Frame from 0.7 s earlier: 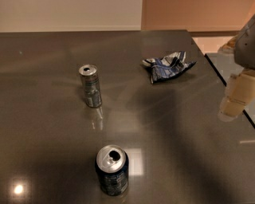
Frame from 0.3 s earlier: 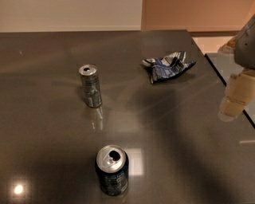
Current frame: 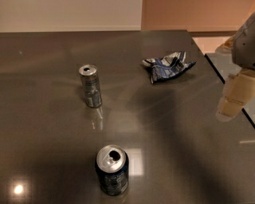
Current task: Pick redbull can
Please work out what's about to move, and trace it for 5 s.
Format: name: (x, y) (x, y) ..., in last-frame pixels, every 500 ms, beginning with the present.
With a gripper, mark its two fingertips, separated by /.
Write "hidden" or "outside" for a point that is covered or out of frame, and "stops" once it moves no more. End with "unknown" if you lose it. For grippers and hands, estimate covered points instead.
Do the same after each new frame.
robot gripper: (223, 117)/(218, 51) (197, 114)/(196, 51) (163, 109)/(168, 49) (133, 104)/(146, 48) (108, 100)/(127, 48) (87, 99)/(112, 51) (77, 101)/(101, 57) (72, 103)/(96, 60) (75, 98)/(90, 70) (81, 89)/(87, 77) (83, 84)/(89, 72)

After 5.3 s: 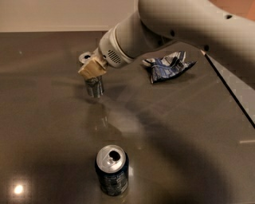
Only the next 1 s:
slim silver Red Bull can: (92, 75) (97, 64) (106, 56)
robot gripper: (84, 76)/(90, 64) (89, 64)/(95, 52) (98, 53)/(104, 41)

